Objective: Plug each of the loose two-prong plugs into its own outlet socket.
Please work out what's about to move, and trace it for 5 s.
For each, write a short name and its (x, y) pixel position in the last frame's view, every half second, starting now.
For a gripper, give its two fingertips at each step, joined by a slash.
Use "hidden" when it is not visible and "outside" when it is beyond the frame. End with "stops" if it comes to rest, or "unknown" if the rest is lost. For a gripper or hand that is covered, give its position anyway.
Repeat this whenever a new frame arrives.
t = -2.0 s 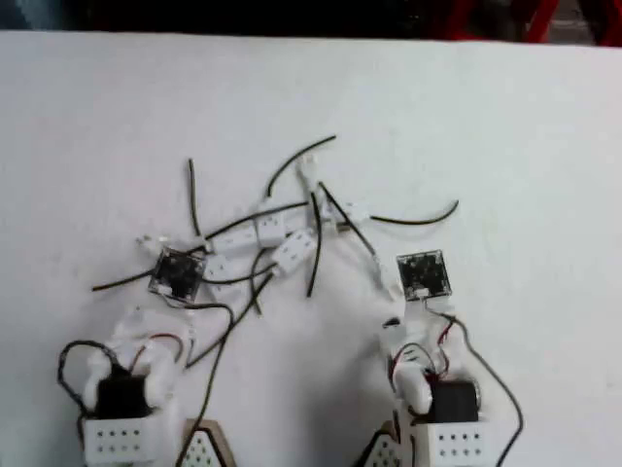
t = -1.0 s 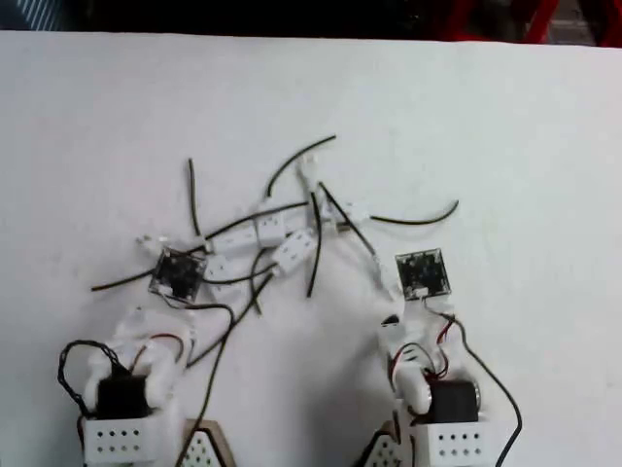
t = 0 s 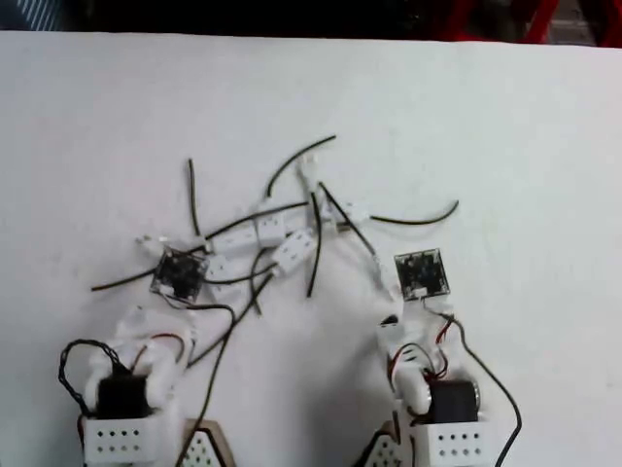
white plug with black wire: (387, 278) (387, 278) (387, 278) (387, 278) (385, 277) (375, 268) (372, 267) (371, 267) (370, 270) stops
left gripper: (177, 309)/(187, 312) (163, 306)/(174, 308) (153, 303)/(163, 305) (154, 303)/(169, 306) (154, 303)/(185, 310) stops
right gripper: (395, 315)/(404, 313) (402, 295)/(412, 293) (402, 266)/(413, 263) (379, 252)/(396, 247) (368, 262)/(397, 253) (362, 270)/(388, 260) (355, 257)/(383, 247) (345, 273)/(376, 262) (352, 276)/(381, 265) (357, 275)/(383, 265) (349, 287)/(377, 276)

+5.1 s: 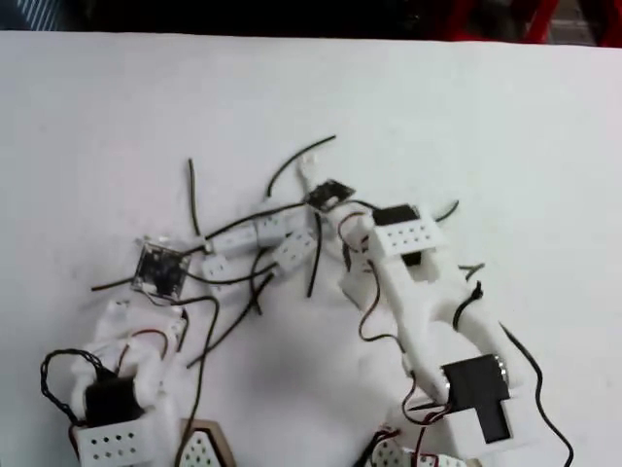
white plug with black wire: (370, 272) (375, 276) (375, 276) (373, 277) (367, 278) (368, 269) (360, 251) (339, 249) (342, 257) (338, 259) (336, 260)
right gripper: (347, 290)/(375, 278) (361, 288)/(388, 277) (364, 276)/(391, 266) (363, 270)/(390, 260) (355, 278)/(378, 270) (361, 271)/(376, 265) (353, 255)/(368, 249) (331, 252)/(349, 244) (332, 251)/(355, 242) (326, 256)/(352, 246) (322, 265)/(349, 254)

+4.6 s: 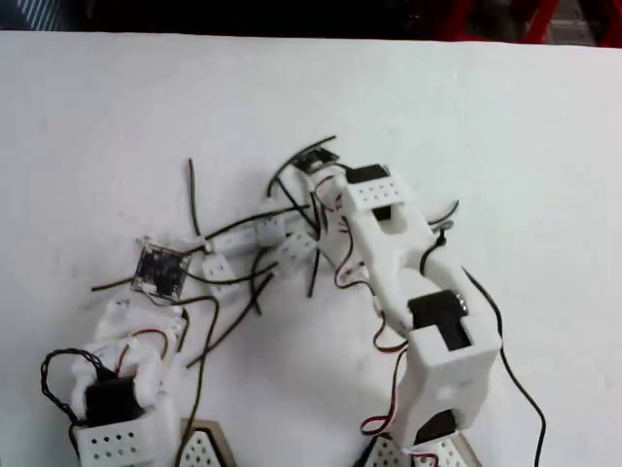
white plug with black wire: (337, 259) (336, 260) (339, 267) (345, 277) (349, 283) (350, 283) (349, 276) (348, 268) (332, 269) (300, 279) (272, 287)
left gripper: (154, 303)/(185, 310) (154, 303)/(185, 310) (154, 303)/(185, 310) (154, 303)/(185, 310) (154, 303)/(185, 310) (154, 303)/(185, 310) (154, 303)/(185, 310) (154, 303)/(185, 310) (146, 281)/(177, 285) (156, 249)/(197, 254) (180, 232)/(231, 243)
right gripper: (325, 257)/(351, 247) (322, 267)/(349, 256) (326, 275)/(350, 265) (336, 283)/(354, 275) (342, 287)/(357, 280) (343, 287)/(357, 280) (342, 280)/(356, 273) (342, 272)/(355, 265) (326, 273)/(339, 265) (292, 282)/(307, 274) (264, 288)/(279, 282)

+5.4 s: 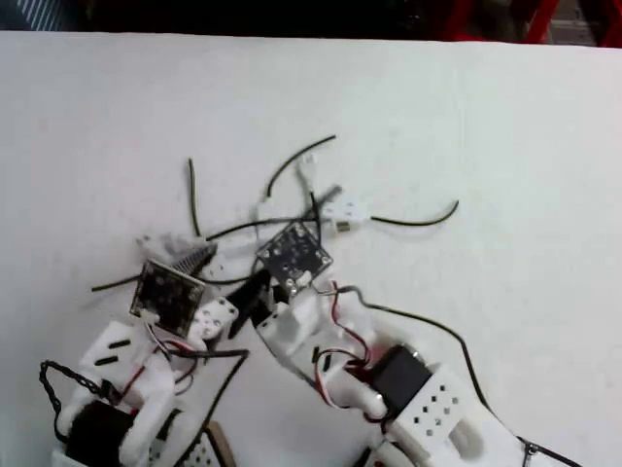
white plug with black wire: (259, 289) (289, 266) (291, 252) (291, 248) (290, 248) (290, 251) stops
left gripper: (215, 244)/(268, 270) (149, 235)/(204, 245) (151, 269)/(198, 273) (155, 275)/(200, 279) stops
right gripper: (255, 286)/(267, 290) (281, 256)/(297, 255) (286, 245)/(299, 248) (286, 241)/(299, 244) (285, 241)/(299, 244) (285, 244)/(298, 246) (285, 246)/(298, 246) (289, 256)/(302, 252) (288, 256)/(302, 250) (287, 254)/(301, 248) (285, 252)/(298, 246)

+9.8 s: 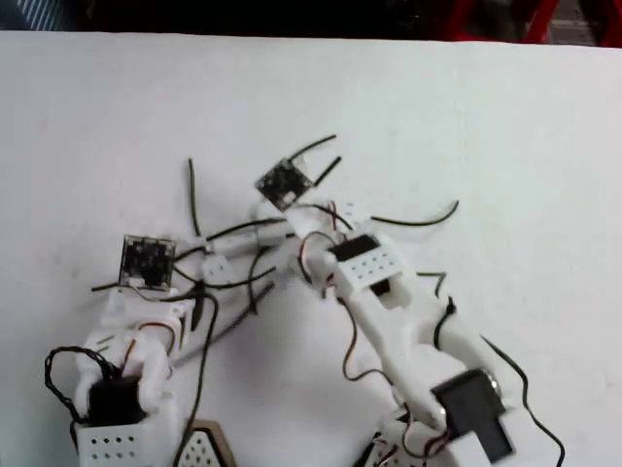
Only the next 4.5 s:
white plug with black wire: (294, 256) (339, 221) (382, 152) (408, 113) (407, 120) (406, 127) stops
white outlet socket with black wire: (294, 262) (336, 230) (373, 157) (391, 116) (383, 123) (374, 129) (391, 132) stops
right gripper: (290, 255)/(303, 249) (336, 220)/(350, 216) (381, 147)/(390, 153) (400, 107)/(412, 117) (379, 118)/(406, 122) (358, 129)/(400, 126) (318, 193)/(350, 179) (303, 207)/(334, 193) (304, 212)/(329, 201) (305, 219)/(325, 210)

